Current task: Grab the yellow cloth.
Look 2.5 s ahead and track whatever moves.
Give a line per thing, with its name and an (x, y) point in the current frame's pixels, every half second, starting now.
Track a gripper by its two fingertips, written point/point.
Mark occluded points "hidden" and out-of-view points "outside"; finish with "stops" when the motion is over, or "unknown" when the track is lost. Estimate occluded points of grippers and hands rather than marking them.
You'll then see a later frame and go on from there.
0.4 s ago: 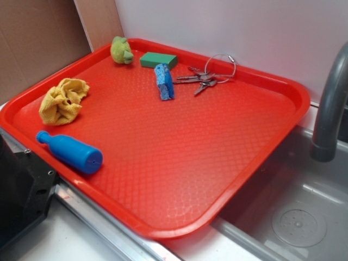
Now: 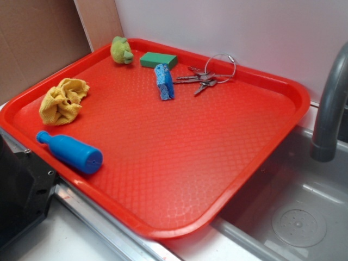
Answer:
yellow cloth: (63, 102) (61, 104) (60, 106) (61, 107) (43, 102) (95, 28)
blue plastic bottle: (72, 152) (72, 152) (72, 152) (72, 152) (68, 152) (90, 137)
robot's right gripper: outside (9, 41)/(47, 46) (42, 93)/(75, 93) (50, 121)/(80, 123) (46, 106)/(57, 111) (127, 21)/(135, 26)

